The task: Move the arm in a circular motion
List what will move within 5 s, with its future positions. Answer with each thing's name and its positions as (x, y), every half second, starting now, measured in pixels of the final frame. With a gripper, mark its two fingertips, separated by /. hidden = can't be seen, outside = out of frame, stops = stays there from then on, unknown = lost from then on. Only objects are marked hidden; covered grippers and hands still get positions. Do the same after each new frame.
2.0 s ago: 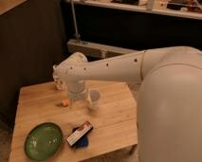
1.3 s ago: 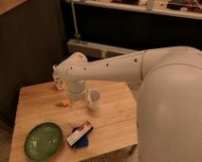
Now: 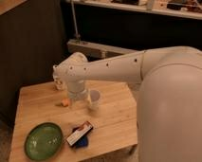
robot's right gripper: (70, 106)/(90, 104) (67, 104)/(87, 101) (50, 94)/(70, 88) (51, 77)/(69, 74) (69, 73)/(86, 72) (92, 74)/(110, 76) (111, 80)/(129, 85) (107, 94)/(127, 99) (88, 110)/(110, 113) (62, 111)/(84, 109) (46, 102)/(66, 98)

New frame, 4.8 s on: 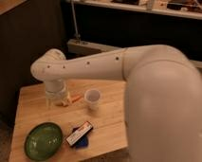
robot's right gripper: (50, 107)/(72, 104) (53, 92)/(73, 89) (70, 77)/(88, 77) (89, 72)/(105, 74) (107, 79)/(124, 83) (109, 90)/(127, 95) (100, 103)/(120, 107) (86, 113)/(107, 115) (60, 114)/(82, 109) (49, 107)/(70, 100) (61, 89)/(80, 84)

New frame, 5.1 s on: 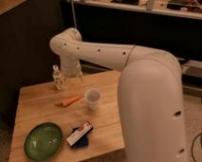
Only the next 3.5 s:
robot's right gripper: (63, 85)/(81, 80) (70, 73)/(87, 70) (86, 74)/(103, 74) (106, 79)/(123, 83) (106, 90)/(124, 94) (104, 113)/(124, 115) (91, 117)/(111, 113) (77, 121)/(92, 108)

